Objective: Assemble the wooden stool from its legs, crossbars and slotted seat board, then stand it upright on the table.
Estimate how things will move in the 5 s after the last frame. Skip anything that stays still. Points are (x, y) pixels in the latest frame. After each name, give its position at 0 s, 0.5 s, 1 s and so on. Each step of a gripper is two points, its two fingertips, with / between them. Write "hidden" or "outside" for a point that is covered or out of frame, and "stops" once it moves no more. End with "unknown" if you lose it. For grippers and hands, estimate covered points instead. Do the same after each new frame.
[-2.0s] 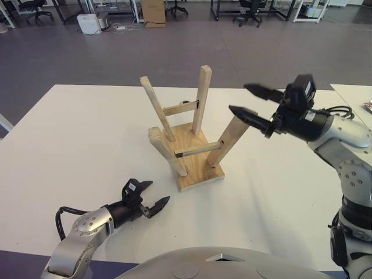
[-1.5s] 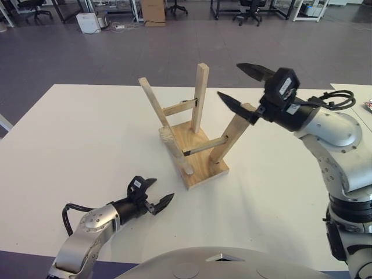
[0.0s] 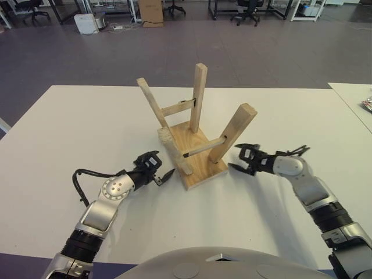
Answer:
wooden stool: (193, 134) (190, 138) (197, 133) (204, 128) (204, 127) (206, 128) (203, 121) (204, 121) (206, 123) (204, 122) (203, 120)
left gripper: (175, 169)/(159, 151) (172, 167)/(156, 150) (175, 167)/(158, 153) (178, 167)/(160, 156) (182, 11)/(144, 10) (195, 79)/(175, 84) (194, 67)/(168, 68) (189, 22)/(160, 23) (187, 52)/(164, 55) (184, 11)/(156, 12) (193, 92)/(172, 91)
right gripper: (228, 163)/(234, 146) (215, 178)/(224, 160) (223, 162)/(233, 144) (230, 145)/(242, 129) (257, 28)/(282, 11) (220, 71)/(237, 64) (223, 47)/(242, 44) (243, 22)/(266, 23) (237, 52)/(256, 53) (259, 11)/(281, 11) (233, 68)/(248, 70)

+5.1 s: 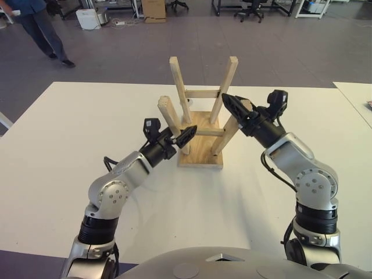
wooden stool: (202, 119) (205, 119) (212, 118) (219, 118) (214, 119) (201, 123) (207, 133) (203, 133) (202, 134) (203, 137) (205, 142)
left gripper: (197, 126)/(178, 124) (148, 41)/(131, 42) (155, 72)/(139, 68) (163, 102)/(146, 94) (164, 125)/(150, 115) (160, 142)/(152, 132) (166, 166)/(164, 161) (161, 168)/(160, 166) (160, 170)/(160, 168) (159, 165)/(158, 164) (155, 156)/(154, 154)
right gripper: (222, 93)/(234, 95) (226, 95)/(239, 94) (238, 113)/(251, 108) (251, 132)/(264, 122) (249, 142)/(259, 132) (237, 147)/(243, 140) (240, 153)/(243, 150) (240, 160)/(241, 158) (241, 167)/(241, 166) (246, 166)/(247, 164) (255, 161)/(256, 159)

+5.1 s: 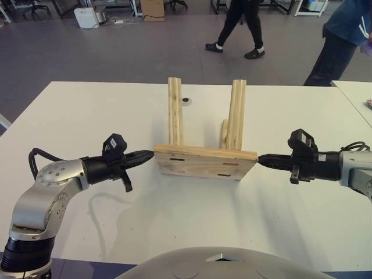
wooden stool: (205, 142) (203, 152) (202, 154) (201, 156) (197, 144) (195, 125) (195, 109) (195, 92) stops
left gripper: (155, 154)/(153, 152) (156, 177)/(154, 169) (163, 185)/(158, 172) (169, 194)/(161, 175) (167, 180)/(159, 164) (162, 147)/(156, 139) (163, 111)/(158, 110) (163, 74)/(159, 81) (129, 91)/(116, 99) (105, 114)/(84, 121) (111, 121)/(90, 128)
right gripper: (257, 160)/(257, 158) (261, 164)/(262, 155) (250, 174)/(254, 161) (239, 183)/(246, 167) (233, 175)/(240, 160) (232, 148)/(237, 140) (231, 112)/(235, 111) (229, 76)/(232, 82) (252, 94)/(266, 99) (264, 119)/(287, 120) (254, 129)/(277, 128)

